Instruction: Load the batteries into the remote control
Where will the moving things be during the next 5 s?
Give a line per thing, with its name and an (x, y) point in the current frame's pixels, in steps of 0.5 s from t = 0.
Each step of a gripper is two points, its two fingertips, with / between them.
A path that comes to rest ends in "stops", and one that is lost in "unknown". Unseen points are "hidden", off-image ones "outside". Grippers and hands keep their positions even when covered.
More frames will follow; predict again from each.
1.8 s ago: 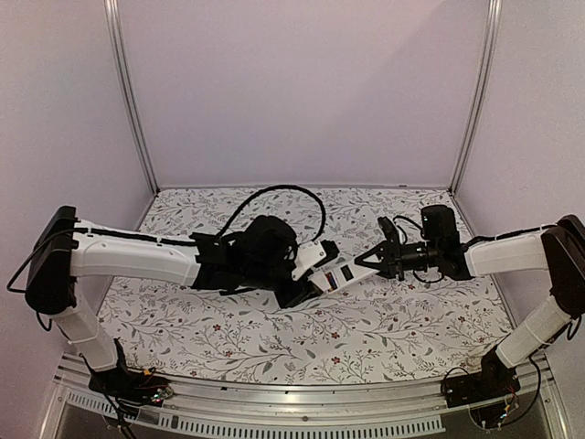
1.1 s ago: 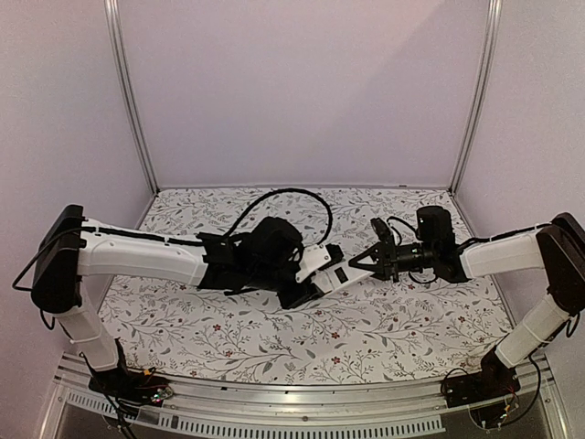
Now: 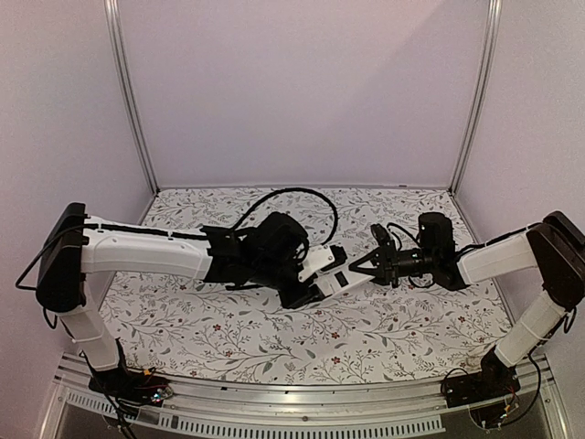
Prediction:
white remote control: (344, 279) (344, 280) (345, 281) (345, 282) (344, 282) (342, 284) (339, 291) (341, 298) (349, 300) stops
robot's left gripper: (317, 282)/(324, 300) (317, 284)/(323, 301) (316, 285)/(322, 302) (317, 284)/(324, 303) (317, 284)/(325, 305) (301, 281)/(315, 315) (293, 273)/(311, 303) (279, 282)/(297, 312) (284, 288)/(296, 311) (305, 311)/(320, 316) (288, 319)/(300, 322)
robot's right gripper: (350, 268)/(351, 271) (350, 269)/(351, 272) (352, 270)/(353, 273) (352, 270)/(353, 273) (352, 270)/(353, 273) (353, 267)/(354, 270) (342, 281)/(344, 285) (344, 288)/(355, 294) (362, 287)/(380, 292) (371, 273)/(389, 277) (375, 276)/(393, 280)

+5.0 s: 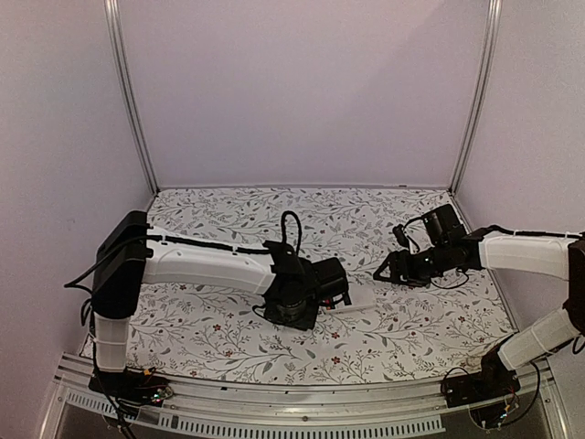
white battery cover: (292, 328) hidden hidden hidden (309, 261) (315, 268) (316, 266) (317, 260) (317, 252) (316, 266) (314, 278)
robot's left gripper: (288, 319)/(300, 322) (294, 320)/(307, 324) (297, 326)/(297, 326) (303, 279)/(303, 279) (313, 269)/(313, 269) (307, 267)/(307, 267) (309, 267)/(309, 267) (310, 266)/(310, 266) (287, 208)/(280, 249) (292, 244)/(296, 296) (308, 269)/(307, 304)
robot's right gripper: (375, 276)/(393, 280) (376, 276)/(394, 280) (376, 275)/(393, 279) (372, 263)/(386, 267) (373, 245)/(368, 236) (355, 263)/(338, 246) (331, 270)/(316, 254) (324, 264)/(321, 261) (323, 242)/(322, 242) (319, 263)/(319, 263) (316, 275)/(316, 275)

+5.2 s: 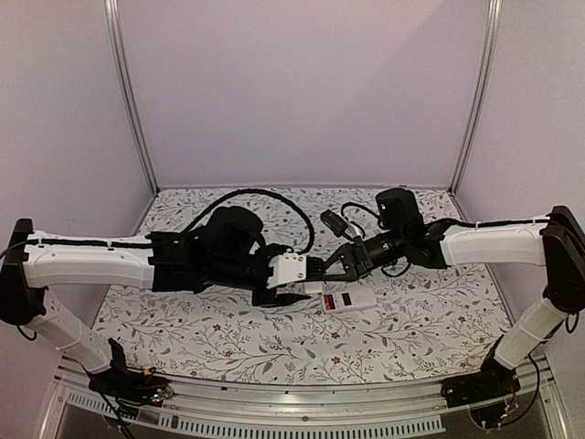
white battery cover: (314, 282) (316, 285) (323, 293) (325, 298) stops
robot's left gripper: (310, 270)/(309, 299) (313, 275)/(313, 298) (322, 288)/(324, 306) (320, 292)/(323, 307) stops
robot's right gripper: (315, 276)/(316, 277) (322, 266)/(325, 272) (344, 260)/(350, 267) (343, 274)/(348, 280) (342, 281)/(345, 284) (339, 286)/(342, 289) (332, 290)/(334, 293) (329, 296)/(331, 299) (331, 300)/(334, 302) (334, 301)/(337, 303) (347, 300)/(350, 302)

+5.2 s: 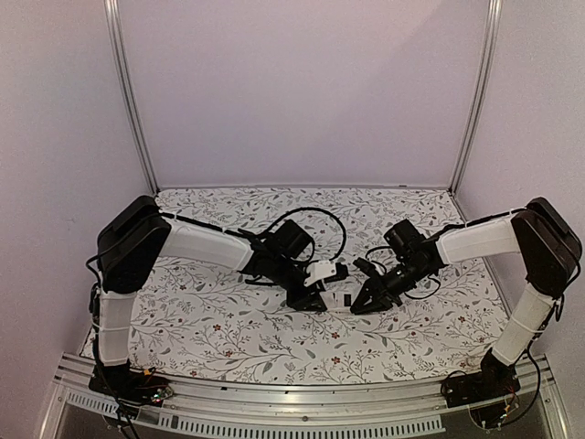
robot's right gripper: (352, 310)/(355, 312) (357, 317)/(360, 318) (359, 316)/(362, 317) (357, 311)/(362, 313) (352, 303)/(357, 306) (340, 291)/(344, 294) (332, 293)/(335, 296) (326, 293)/(330, 296) stops

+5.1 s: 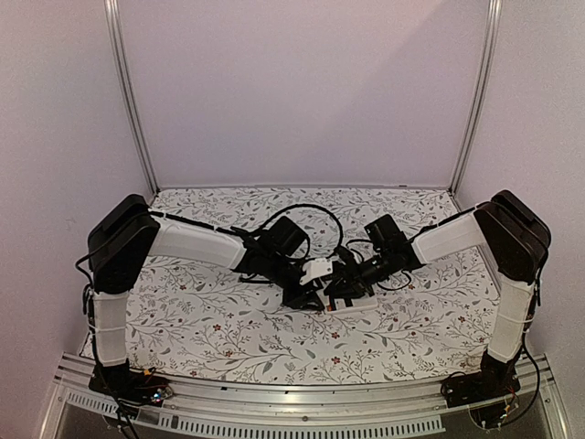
white battery cover: (323, 298) (323, 292) (324, 281) (319, 262) (319, 263) (320, 269) (322, 275) (323, 280) (324, 286) (326, 291) (328, 296)
robot's left gripper: (321, 292)/(322, 307) (321, 285)/(323, 308) (314, 270)/(317, 302) (314, 262)/(318, 292) (312, 248)/(317, 278) (315, 252)/(318, 277) (315, 254)/(317, 274) (314, 257)/(317, 276) (320, 282)/(323, 299) (327, 285)/(329, 301) (326, 291)/(328, 307)
robot's right gripper: (326, 293)/(328, 296) (326, 292)/(326, 293) (328, 273)/(328, 274) (324, 258)/(324, 258) (323, 260)/(323, 260) (323, 258)/(323, 259) (323, 256)/(322, 262) (336, 240)/(344, 252) (361, 226)/(382, 234) (352, 239)/(367, 252) (349, 249)/(359, 267)

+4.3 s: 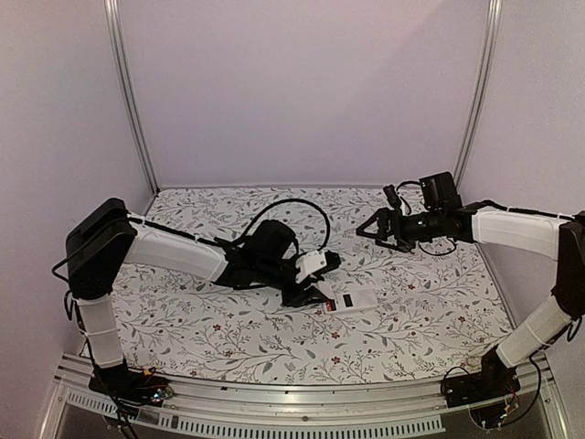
white battery cover: (324, 289) (327, 294) (329, 297) (331, 298) stops
robot's left gripper: (323, 283)/(326, 300) (326, 288)/(328, 305) (327, 292)/(329, 308) stops
robot's right gripper: (357, 232)/(376, 242) (350, 246)/(363, 263) (349, 257)/(354, 268) (345, 268)/(348, 273) (344, 274)/(345, 277) (344, 276)/(345, 278) (345, 279)/(346, 280) (346, 282)/(346, 283) (346, 286)/(347, 287) (347, 287)/(347, 288) (349, 293)/(350, 295)

